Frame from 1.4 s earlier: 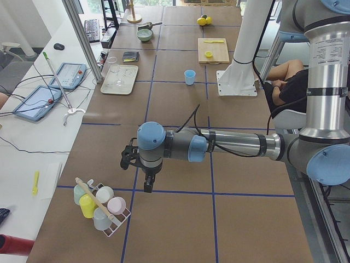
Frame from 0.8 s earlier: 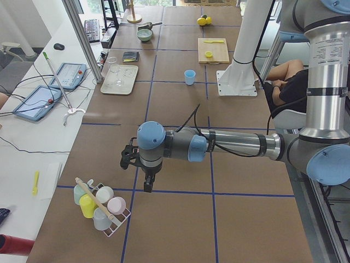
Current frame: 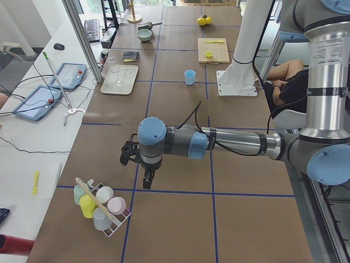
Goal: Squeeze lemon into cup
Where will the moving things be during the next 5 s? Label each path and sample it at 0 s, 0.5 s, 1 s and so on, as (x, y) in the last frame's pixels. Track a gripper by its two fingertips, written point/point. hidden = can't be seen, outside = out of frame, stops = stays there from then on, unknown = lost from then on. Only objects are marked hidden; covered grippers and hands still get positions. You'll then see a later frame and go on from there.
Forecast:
robot's left gripper: (148, 184)/(153, 164) (147, 180)/(153, 160) (146, 176)/(152, 157) (145, 175)/(151, 156) stops
robot's right gripper: (172, 7)/(170, 2) (172, 21)/(171, 16) (183, 32)/(184, 27) (198, 46)/(199, 41) (205, 54)/(205, 48) (207, 57)/(207, 51) (210, 58)/(209, 52) stops

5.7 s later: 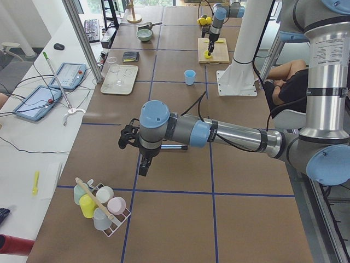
yellow lemon slice: (207, 53) (205, 51) (203, 48) (200, 51) (194, 57) (189, 64) (188, 67) hidden hidden hidden hidden
robot's left gripper: (144, 173)/(151, 154) (144, 173)/(150, 154) (143, 172)/(150, 153) (142, 172)/(149, 153) (142, 173)/(148, 154) (141, 177)/(148, 158) (140, 178)/(147, 159) (139, 178)/(146, 159) (137, 175)/(143, 156) (139, 152)/(144, 135) (156, 135)/(159, 120)
robot's right gripper: (209, 56)/(209, 53) (209, 55)/(208, 52) (206, 52)/(206, 49) (202, 49)/(202, 47) (195, 58)/(195, 55) (190, 67)/(191, 64) (189, 70)/(190, 67) (189, 71)/(191, 66) (189, 69)/(190, 63) (179, 51)/(180, 43) (168, 26)/(168, 20)

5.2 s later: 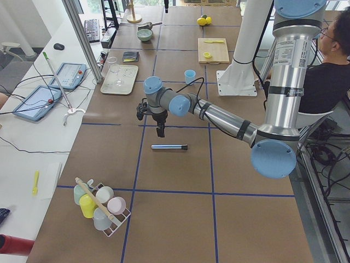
steel muddler with black tip: (170, 147) (170, 147) (170, 147) (170, 147) (169, 143) (169, 140) (169, 136) (165, 109) (160, 80) (168, 72) (177, 65)
robot's left gripper: (162, 136)/(164, 122) (165, 144)/(166, 131) (162, 148)/(163, 136) (161, 154)/(162, 141) (161, 154)/(162, 143) (162, 149)/(162, 145) (160, 130)/(161, 126) (148, 100)/(150, 97) (154, 76)/(155, 73) (170, 58)/(172, 54) (180, 56)/(182, 52)
robot's right gripper: (167, 16)/(166, 11) (168, 7)/(167, 4) (168, 7)/(167, 4) (168, 6)/(167, 3) (167, 5)/(167, 3) (167, 5)/(167, 3) (167, 4)/(167, 2) (169, 4)/(168, 1) (171, 3)/outside (174, 2)/outside (174, 2)/outside

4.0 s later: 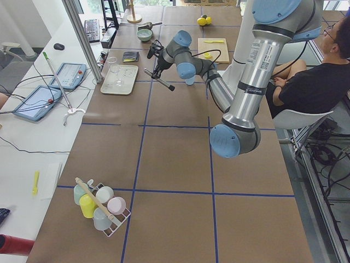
steel muddler with black tip: (160, 79) (168, 72) (177, 65) (185, 58) (185, 64) (185, 64) (184, 62) (179, 57) (169, 68) (162, 88) (162, 105)
robot's left gripper: (154, 76)/(155, 73) (171, 58)/(172, 54) (181, 56)/(182, 52) (181, 56)/(183, 53) (181, 62)/(182, 59) (181, 67)/(182, 64) (180, 61)/(182, 58) (176, 51)/(178, 48) (162, 64)/(164, 61) (150, 85)/(152, 81) (148, 105)/(149, 101)

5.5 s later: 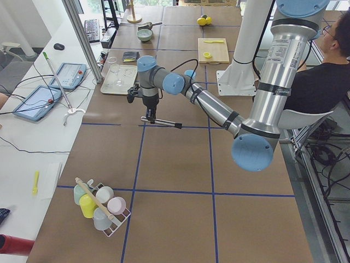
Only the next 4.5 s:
steel muddler with black tip: (161, 122) (164, 140) (166, 156) (168, 157) stops
robot's left gripper: (154, 131)/(154, 127) (155, 151)/(156, 147) (158, 159)/(159, 155) (161, 159)/(162, 155) (155, 150)/(158, 138) (134, 142)/(139, 129) (121, 157)/(129, 142) (130, 184)/(137, 165) (138, 188)/(144, 169) (139, 188)/(145, 169)

